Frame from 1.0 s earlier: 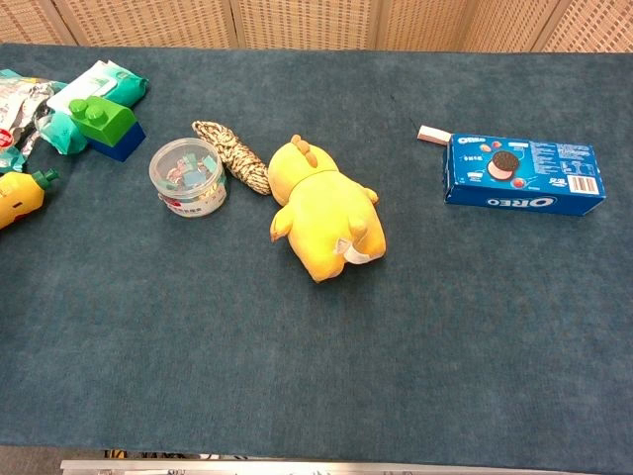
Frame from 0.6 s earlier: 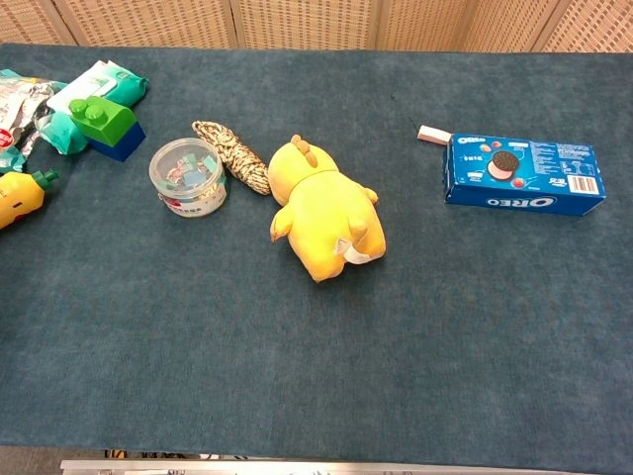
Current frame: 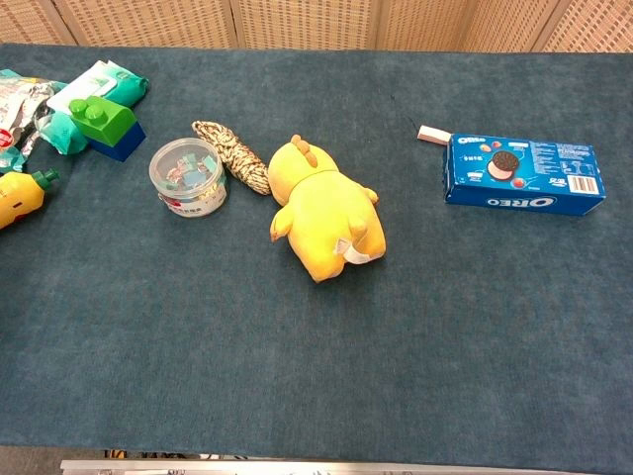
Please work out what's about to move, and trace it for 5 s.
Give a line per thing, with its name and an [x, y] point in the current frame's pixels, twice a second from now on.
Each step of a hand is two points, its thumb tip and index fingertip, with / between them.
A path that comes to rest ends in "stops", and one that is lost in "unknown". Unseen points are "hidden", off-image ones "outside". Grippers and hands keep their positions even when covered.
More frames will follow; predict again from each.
five-fingered robot hand: outside [608, 200]/[572, 68] [468, 237]/[393, 140] [390, 275]/[330, 176] [363, 307]/[299, 216] [349, 315]/[282, 235] [339, 310]/[271, 237] [336, 318]/[263, 244] [340, 311]/[267, 240] [336, 309]/[262, 235] [337, 306]/[264, 234]

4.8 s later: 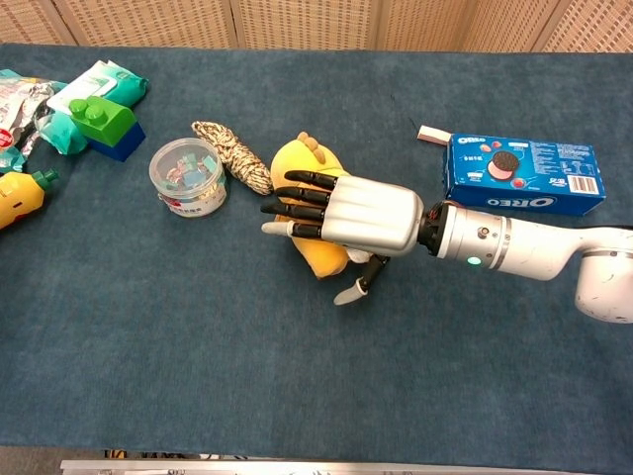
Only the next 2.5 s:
five-fingered robot hand: [336, 301]/[264, 228] [337, 315]/[263, 243] [337, 274]/[266, 192] [408, 193]/[346, 87] [580, 144]/[548, 13] outside

